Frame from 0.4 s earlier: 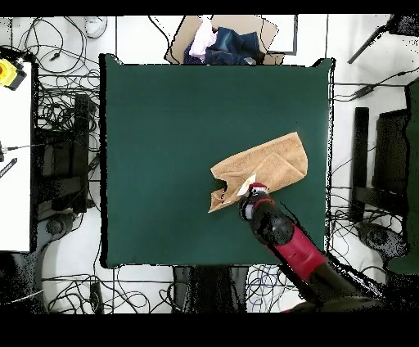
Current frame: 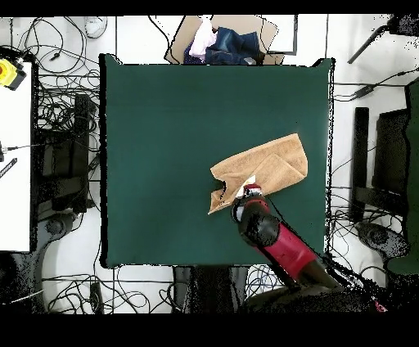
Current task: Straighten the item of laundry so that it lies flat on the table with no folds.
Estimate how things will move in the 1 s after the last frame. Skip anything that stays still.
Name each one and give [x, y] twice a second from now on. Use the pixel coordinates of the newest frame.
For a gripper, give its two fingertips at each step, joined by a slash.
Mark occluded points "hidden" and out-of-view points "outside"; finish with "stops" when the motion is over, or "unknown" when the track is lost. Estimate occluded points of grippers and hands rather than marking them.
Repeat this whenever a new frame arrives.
gripper: [251, 192]/[251, 192] [254, 195]/[254, 196] [259, 199]/[259, 199]

